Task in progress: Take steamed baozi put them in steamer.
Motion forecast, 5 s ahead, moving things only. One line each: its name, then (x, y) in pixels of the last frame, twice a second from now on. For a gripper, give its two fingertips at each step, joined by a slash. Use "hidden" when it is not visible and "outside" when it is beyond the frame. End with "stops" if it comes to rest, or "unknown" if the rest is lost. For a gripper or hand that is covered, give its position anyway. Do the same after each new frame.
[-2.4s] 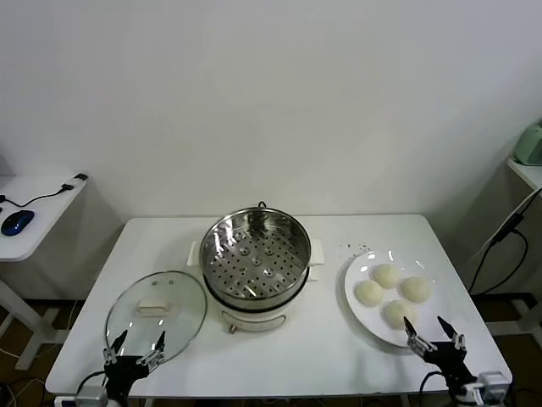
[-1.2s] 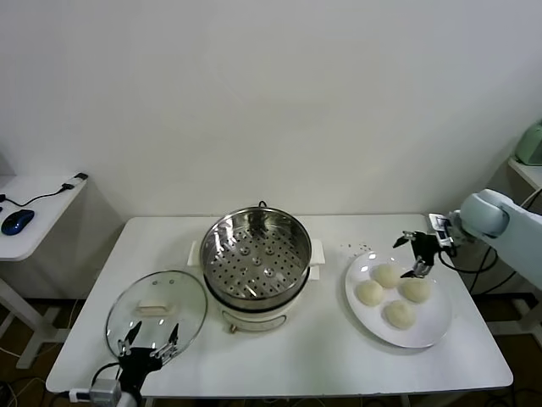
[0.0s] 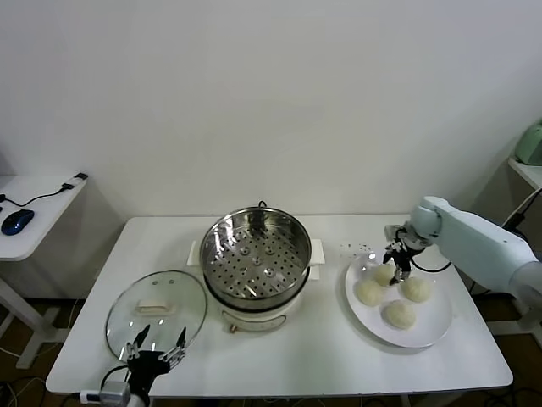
white baozi: (384, 275) (358, 226) (306, 217) (270, 231) (260, 237) stops
white baozi: (369, 293) (369, 293) (369, 293) (369, 293) (369, 293) (369, 293) (369, 293) (369, 293) (369, 293) (365, 270) (359, 241)
robot's left gripper: (149, 325)/(185, 327) (154, 325)/(189, 327) (159, 322)/(194, 325) (161, 323)/(197, 327) (162, 322)/(197, 326) (163, 322)/(198, 326) (162, 320)/(198, 325) (163, 323)/(198, 327) stops
robot's right gripper: (386, 265)/(392, 284) (370, 222)/(377, 242) (278, 207)/(300, 223) (259, 228)/(282, 235) (244, 230)/(270, 239) (250, 216)/(279, 229) (356, 205)/(375, 232) (383, 267)/(392, 297) (374, 277)/(379, 306) (369, 280)/(373, 304) (363, 236)/(368, 259)

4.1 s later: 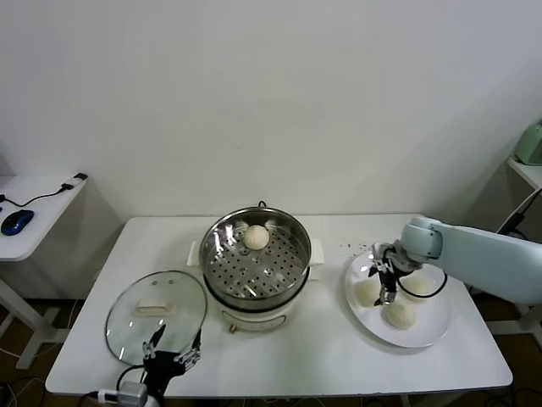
white baozi: (369, 293) (364, 264) (358, 236) (263, 215) (231, 255) (229, 259) stops
white baozi: (399, 315) (399, 315) (399, 315) (399, 315) (399, 315) (399, 315) (399, 315) (399, 315) (399, 315) (398, 307) (396, 294)
robot's right gripper: (371, 277)/(376, 306) (369, 279)/(372, 302) (354, 219)/(358, 243) (262, 208)/(264, 234) (233, 244)/(235, 269) (229, 241)/(232, 271) (312, 212)/(321, 242) (400, 270)/(412, 301) (407, 296)/(416, 328) (398, 296)/(404, 326) (398, 302)/(404, 324)

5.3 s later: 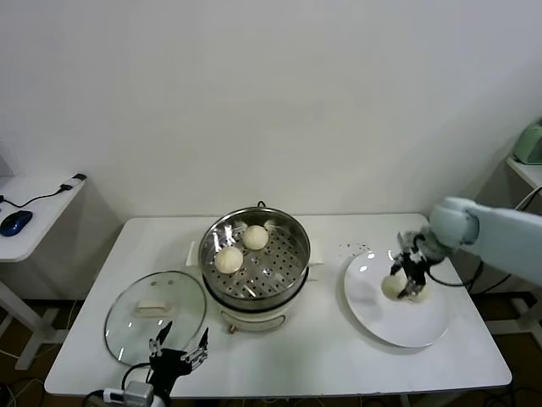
white baozi: (395, 287) (313, 221) (268, 271) (252, 286) stops
white baozi: (415, 289) (415, 289) (415, 289) (415, 289) (415, 289) (415, 289) (415, 289) (415, 289) (406, 285) (363, 267) (319, 249)
robot's right gripper: (391, 270)/(398, 292) (301, 215)/(322, 234) (255, 267)/(282, 273) (239, 286)/(267, 289) (248, 262)/(283, 269) (365, 214)/(390, 239) (416, 255)/(430, 284) (416, 272)/(425, 299) (414, 277)/(420, 300) (406, 251)/(413, 273) (331, 200)/(339, 224)

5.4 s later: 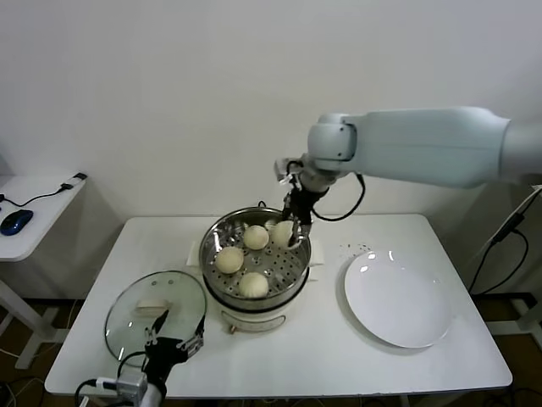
white baozi: (285, 234) (283, 244) (282, 255) stops
robot's left gripper: (168, 311)/(204, 316) (169, 311)/(204, 316) (166, 311)/(202, 315) (158, 301)/(195, 305) (143, 286)/(181, 290) (135, 282)/(173, 288) (117, 283)/(151, 296) (132, 299)/(150, 314) (136, 298)/(149, 314) (138, 289)/(148, 305) (144, 297)/(147, 302)
robot's right gripper: (287, 223)/(293, 248) (283, 244)/(287, 267) (276, 237)/(281, 267) (269, 171)/(260, 200) (364, 149)/(339, 166) (421, 225)/(391, 232) (425, 294)/(393, 296) (422, 314)/(390, 314) (421, 323)/(389, 324) (422, 327)/(389, 328) (421, 329)/(388, 330)

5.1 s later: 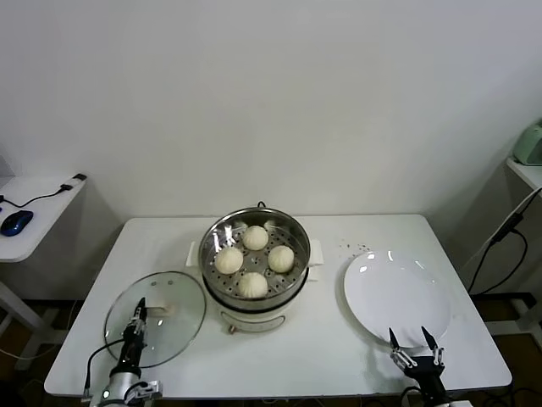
glass lid with white handle: (156, 318) (147, 315) (117, 278) (147, 249) (206, 249) (256, 250) (256, 255) stops
robot's left gripper: (144, 298)/(147, 302) (137, 295)/(138, 296) (101, 258)/(103, 260) (119, 222)/(120, 224) (190, 221)/(191, 223) (242, 221)/(243, 223) (248, 225)/(248, 227) (244, 228)/(244, 230) (246, 226)/(248, 235) (235, 221)/(247, 244) (151, 232)/(187, 248)

